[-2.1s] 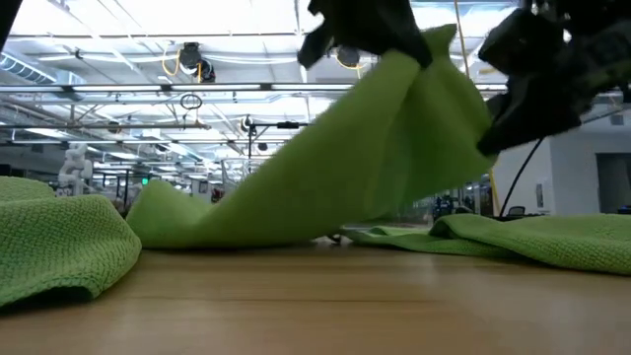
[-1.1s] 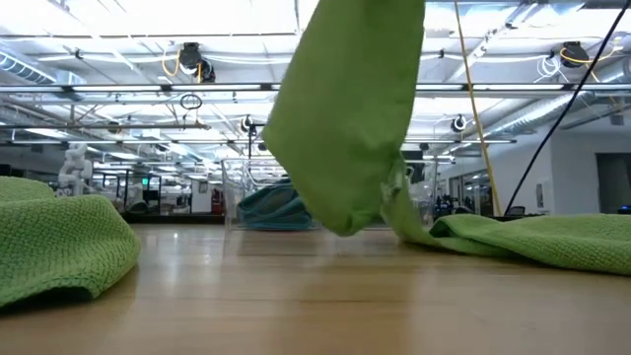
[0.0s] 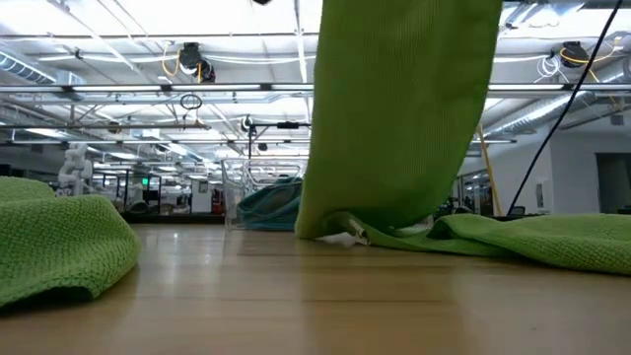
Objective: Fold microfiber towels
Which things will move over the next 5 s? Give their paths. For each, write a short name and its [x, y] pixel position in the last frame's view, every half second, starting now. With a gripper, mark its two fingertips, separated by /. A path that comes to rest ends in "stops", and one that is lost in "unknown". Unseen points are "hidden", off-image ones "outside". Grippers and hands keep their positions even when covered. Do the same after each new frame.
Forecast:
green microfiber towel: [399, 99] [396, 113] [371, 163] [367, 187] [396, 133] [367, 185] [371, 200] [375, 214] [380, 229] stops
robot's left gripper: outside outside [311, 85]/[311, 84] [321, 119]/[321, 118] [336, 18]/[336, 17] [318, 119]/[319, 118] [317, 166]/[318, 165] [300, 176]/[314, 169] [295, 148]/[314, 128] [260, 208]/[306, 178] [278, 235]/[321, 205]
robot's right gripper: outside outside [424, 106]/[424, 106] [426, 118]/[426, 119] outside [432, 121]/[432, 121] [430, 144]/[430, 145] [422, 144]/[430, 162] [431, 132]/[444, 162] [445, 125]/[456, 157] [466, 117]/[474, 153]

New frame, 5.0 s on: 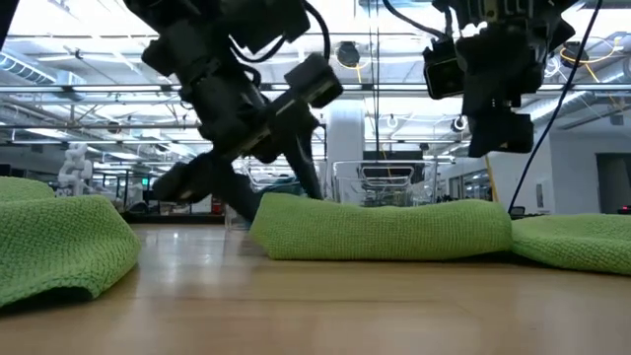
green microfiber towel: [382, 229] [390, 227] [382, 229] [373, 231] [373, 231] [359, 237] [357, 238] [348, 238] stops
robot's left gripper: [278, 235]/[321, 205] [305, 194]/[310, 190] [277, 205]/[295, 188] [245, 179]/[280, 140] [345, 160]/[357, 133] [314, 227]/[316, 222] [337, 183]/[340, 177] [309, 210]/[312, 207] [290, 93]/[290, 84] [192, 156]/[130, 141] [260, 229]/[217, 258]
robot's right gripper: [466, 117]/[474, 153] [444, 112]/[456, 148] [426, 125]/[443, 162] [425, 114]/[438, 153] [390, 132]/[395, 148] [393, 222]/[394, 222] [385, 167]/[385, 167] [427, 145]/[427, 145] [503, 103]/[496, 116] [523, 123]/[472, 160] [503, 149]/[431, 173]

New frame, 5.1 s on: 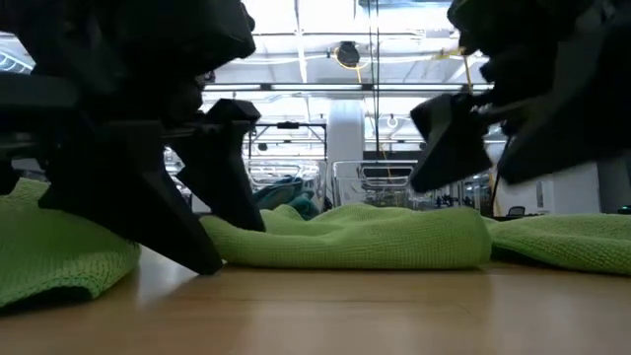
green microfiber towel: [348, 239] [350, 240] [352, 239] [355, 238] [357, 222] [357, 177] [358, 135] [349, 196] [343, 210] [341, 212] [341, 214]
robot's left gripper: [261, 244]/[218, 277] [253, 259]/[226, 280] [254, 262]/[238, 276] [265, 267]/[251, 280] [258, 286]/[251, 292] [253, 144]/[252, 142] [255, 19]/[254, 17] [282, 131]/[282, 129] [272, 175]/[273, 171] [278, 173]/[284, 159] [316, 125]/[323, 105]
robot's right gripper: [494, 179]/[419, 189] [460, 259]/[417, 249] [473, 255]/[423, 240] [476, 260]/[426, 243] [451, 281]/[445, 278] [450, 144]/[449, 145] [460, 68]/[459, 70] [408, 159]/[408, 160] [398, 173]/[398, 180] [382, 168]/[390, 196] [416, 160]/[419, 188]

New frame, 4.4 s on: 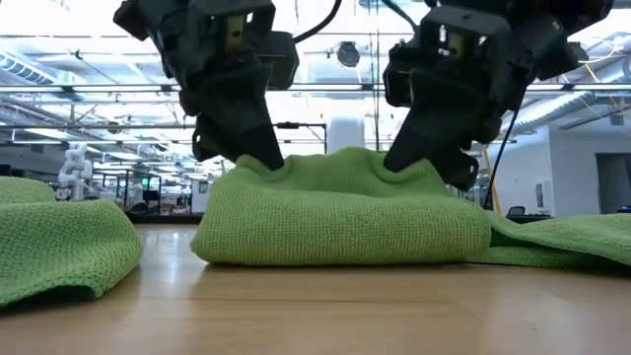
green microfiber towel: [341, 212] [341, 214] [341, 216] [339, 220] [335, 225] [324, 228] [301, 230] [278, 231] [277, 232] [279, 234] [286, 233]
robot's left gripper: [274, 180]/[279, 168] [303, 136]/[309, 117] [337, 151]/[344, 135] [306, 227]/[306, 227] [303, 202]/[303, 202] [341, 181]/[342, 180] [256, 274]/[255, 273] [265, 251]/[264, 249] [298, 159]/[298, 157] [262, 221]/[262, 221] [282, 257]/[282, 257]
robot's right gripper: [386, 171]/[392, 196] [414, 171]/[420, 198] [367, 57]/[366, 100] [355, 201]/[355, 201] [349, 162]/[349, 163] [424, 121]/[448, 150] [461, 71]/[521, 126] [393, 150]/[471, 220] [376, 185]/[448, 249] [362, 203]/[430, 261] [359, 210]/[421, 264]

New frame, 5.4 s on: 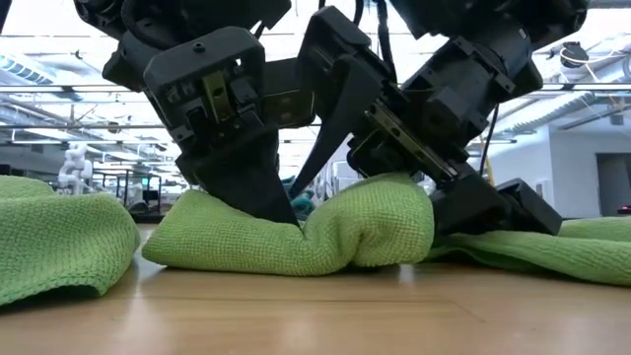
green microfiber towel: [294, 230] [291, 230] [286, 205] [323, 106] [353, 28] [344, 3] [341, 7] [351, 5] [358, 2] stops
green microfiber towel: [513, 248] [507, 247] [493, 238] [483, 241] stops
robot's left gripper: [286, 271]/[286, 271] [288, 263]/[288, 262] [268, 149]/[271, 129] [225, 58]/[240, 22] outside outside [341, 10]/outside outside outside outside outside
robot's right gripper: [300, 214]/[369, 278] [315, 236]/[346, 266] [323, 198]/[326, 202] [344, 80]/[346, 83] outside/[367, 1] outside outside outside outside/[376, 18] outside outside

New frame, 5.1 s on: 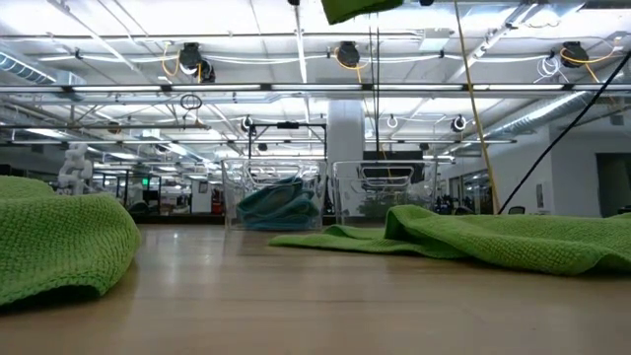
green microfiber towel: [361, 3] [358, 2] [356, 2] [355, 2] [353, 2] [361, 51] [367, 98] [370, 139] [372, 180] [377, 198] [384, 201]
clear plastic bin: [385, 194] [385, 194] [385, 194] [385, 194] [385, 194] [385, 194] [384, 194] [383, 194] [381, 193] [387, 194] [397, 194]
robot's left gripper: outside outside outside outside outside [287, 38]/[304, 10] [262, 64]/[276, 48] [264, 66]/[271, 56] stops
robot's right gripper: outside outside outside outside outside outside [361, 104]/[361, 105] [363, 169]/[364, 170] [367, 191]/[369, 192] [368, 193]/[375, 199] [372, 183]/[392, 199]

